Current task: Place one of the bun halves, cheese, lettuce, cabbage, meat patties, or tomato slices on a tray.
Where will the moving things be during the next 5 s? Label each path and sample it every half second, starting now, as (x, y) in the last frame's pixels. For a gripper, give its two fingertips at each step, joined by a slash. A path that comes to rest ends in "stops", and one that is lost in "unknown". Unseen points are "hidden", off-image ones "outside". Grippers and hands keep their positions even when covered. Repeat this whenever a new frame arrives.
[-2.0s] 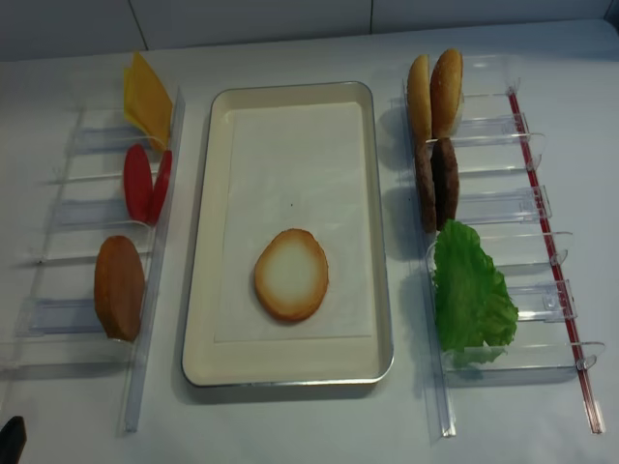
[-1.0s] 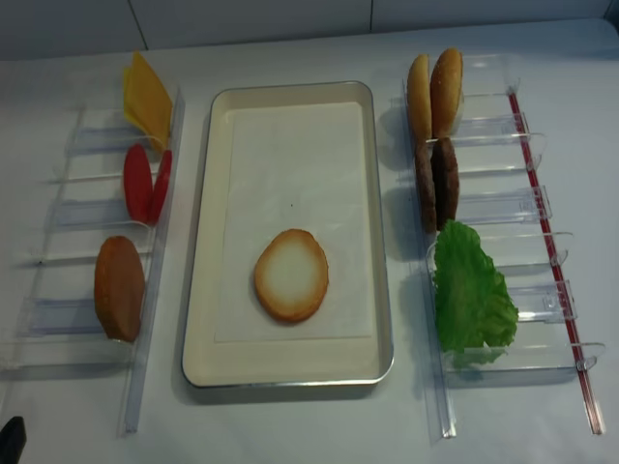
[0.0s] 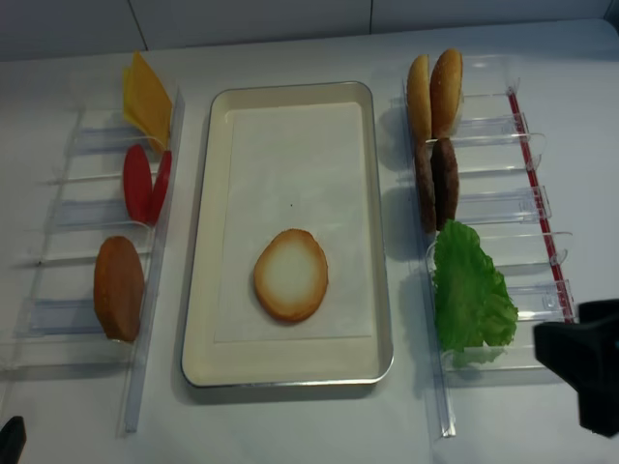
green lettuce leaf: (463, 287) (463, 287) (463, 287) (463, 287) (463, 287) (462, 284) (463, 242) (450, 211) (379, 217) (278, 240) (250, 267)
right gripper: (540, 348)/(547, 354) (492, 306)/(502, 311) (468, 283)/(485, 289) (464, 275)/(486, 282) (458, 280)/(479, 285) (464, 273)/(470, 276) (468, 231)/(474, 234) (455, 199)/(460, 202) (379, 204)/(384, 206) (272, 224)/(277, 226) (241, 249)/(246, 251)

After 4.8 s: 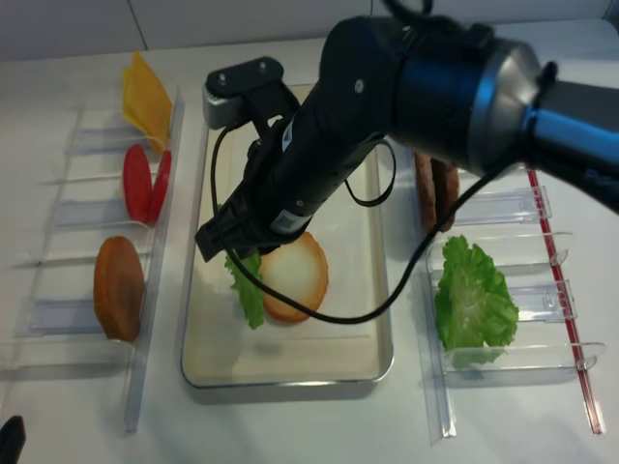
green lettuce leaf: (242, 265) (267, 270) (275, 273) (281, 273) stops
right gripper: (233, 248)/(239, 250) (256, 251)/(262, 253) (268, 257)/(274, 259) (266, 265)/(282, 274) (269, 268)/(294, 280) (279, 247)/(308, 256) (350, 162)/(379, 166) (475, 105)/(507, 111) (569, 169)/(598, 192) outside outside

